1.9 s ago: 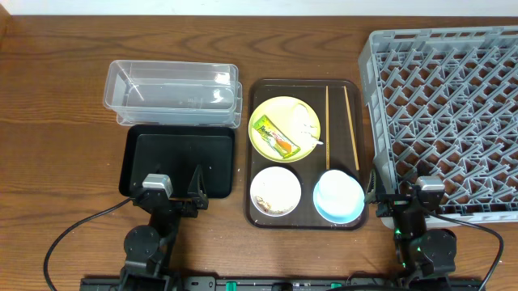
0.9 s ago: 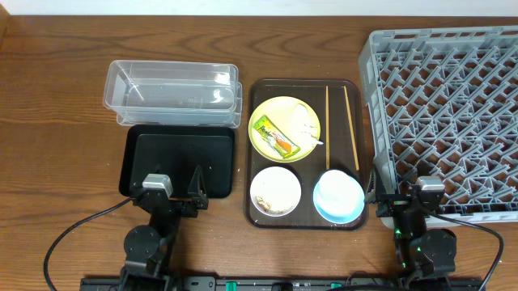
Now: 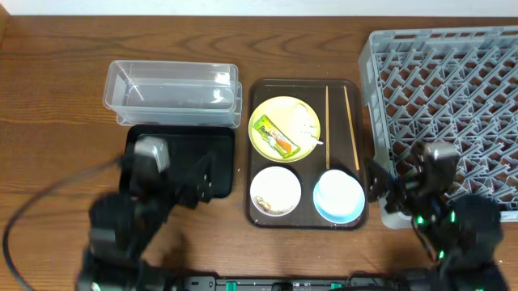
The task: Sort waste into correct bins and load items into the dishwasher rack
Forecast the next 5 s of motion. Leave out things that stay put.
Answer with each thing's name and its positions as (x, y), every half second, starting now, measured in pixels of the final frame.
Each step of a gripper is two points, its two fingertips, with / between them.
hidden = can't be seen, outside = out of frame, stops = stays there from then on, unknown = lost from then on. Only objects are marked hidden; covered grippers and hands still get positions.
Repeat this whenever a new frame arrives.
white cup: (338, 192) (338, 192) (338, 192) (338, 192) (325, 168) (303, 141) (295, 137) (318, 125) (368, 137) (433, 183) (414, 199)
robot's left gripper: (175, 140)/(215, 151) (204, 118)/(241, 121) (263, 147)/(290, 156) (315, 172)/(336, 184) (322, 172)/(323, 173) (279, 124)/(280, 124) (276, 129)/(276, 129) stops
robot's right gripper: (366, 158)/(408, 150) (352, 137)/(391, 137) (354, 142)/(392, 148) (380, 143)/(415, 163) (379, 145)/(415, 164) (341, 141)/(366, 128) (291, 171)/(296, 134) (291, 158)/(295, 136) (374, 145)/(391, 152) (419, 180)/(444, 197) (400, 180)/(436, 205)

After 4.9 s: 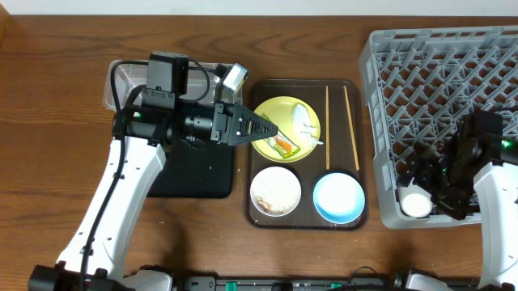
crumpled white napkin: (303, 125) (303, 125) (303, 125) (303, 126) (292, 118) (241, 96) (209, 105) (203, 109) stops
yellow-green snack wrapper: (276, 137) (276, 137) (276, 137) (276, 137) (276, 137) (276, 137) (276, 137) (266, 130) (242, 113) (217, 96) (211, 94)
robot's left gripper: (276, 130)/(277, 132) (279, 129)/(288, 131) (291, 101)/(314, 108) (295, 116)/(315, 122) (306, 118)/(307, 118) (219, 65)/(230, 65) (235, 84)/(258, 86) (272, 127)/(291, 127) (283, 116)/(284, 116) (202, 75)/(222, 71) (256, 121)/(271, 123)
robot's right gripper: (399, 183)/(435, 207) (392, 137)/(425, 154) (391, 127)/(423, 141) stops

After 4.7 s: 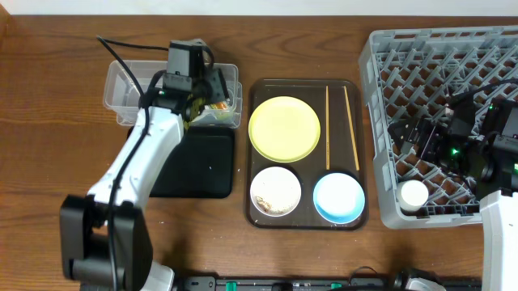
white bowl: (275, 191) (275, 191) (275, 191) (274, 187) (249, 165) (227, 156) (214, 152) (206, 149) (199, 146) (200, 147) (229, 159)
rice and food scraps: (274, 194) (274, 194) (274, 194) (273, 190) (248, 169) hidden (193, 174) (193, 171) stops
robot's left gripper: (208, 82)/(227, 79) (280, 156)/(296, 160) (299, 187)/(312, 192) (303, 195)/(305, 196) (282, 166)/(283, 167) (241, 151)/(242, 151) (209, 147)/(209, 147) (200, 141)/(200, 141) (195, 139)/(195, 139) (196, 140)/(196, 140) (228, 150)/(228, 150)

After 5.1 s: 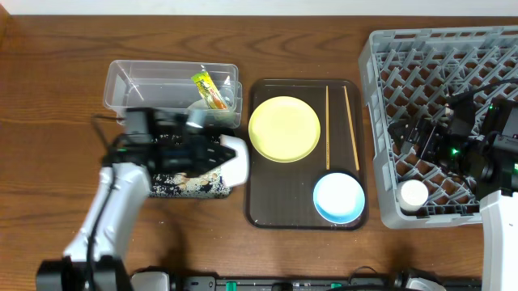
white bowl: (233, 161) hidden (271, 185) stops
robot's left gripper: (240, 155)/(240, 155) (292, 191)/(293, 191) (280, 179)/(309, 191) (259, 132)/(297, 144) (146, 109)/(197, 108) (120, 145)/(168, 141) (137, 162)/(180, 160) (141, 164)/(183, 163) stops
robot's right gripper: (390, 127)/(422, 141) (390, 127)/(422, 141) (390, 127)/(422, 141) (390, 127)/(422, 141) (390, 127)/(422, 141) (390, 127)/(422, 141) (390, 127)/(422, 141) (390, 127)/(422, 141) (391, 126)/(423, 139) (331, 148)/(366, 147) (318, 125)/(337, 125)

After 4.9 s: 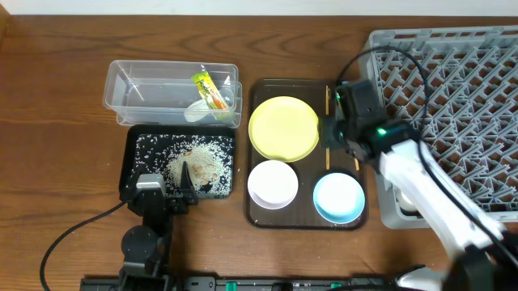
wooden chopstick: (327, 128) (327, 128) (337, 121) (392, 87) (395, 99) (387, 112) stops
wooden chopstick: (351, 128) (351, 128) (351, 128) (351, 128) (351, 128) (351, 128) (350, 130) (346, 134) (345, 132) (372, 113) (386, 103)
robot's right gripper: (319, 126)/(340, 125) (325, 130)/(338, 131) (331, 134)/(331, 134) (393, 92)/(393, 92) (388, 105)/(402, 105) (343, 114)/(361, 111) (337, 128)/(351, 126) (348, 134)/(348, 134) (347, 122)/(347, 122) (394, 89)/(394, 89) (359, 117)/(381, 115)

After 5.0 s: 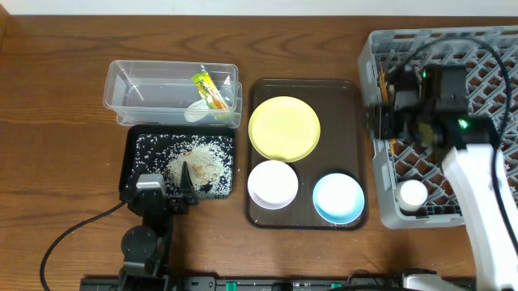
light blue bowl: (338, 198) (338, 198) (339, 198) (365, 181) (429, 137) (448, 121) (438, 121) (442, 121) (439, 125) (428, 125) (452, 124)
robot's right gripper: (359, 117)/(381, 115) (353, 180)/(375, 180) (359, 198)/(369, 199) (374, 167)/(374, 167) (463, 113)/(463, 113) (461, 123)/(461, 123) (443, 130)/(443, 130) (462, 123)/(462, 123) (449, 130)/(449, 130) (438, 129)/(438, 129) (463, 131)/(463, 131)

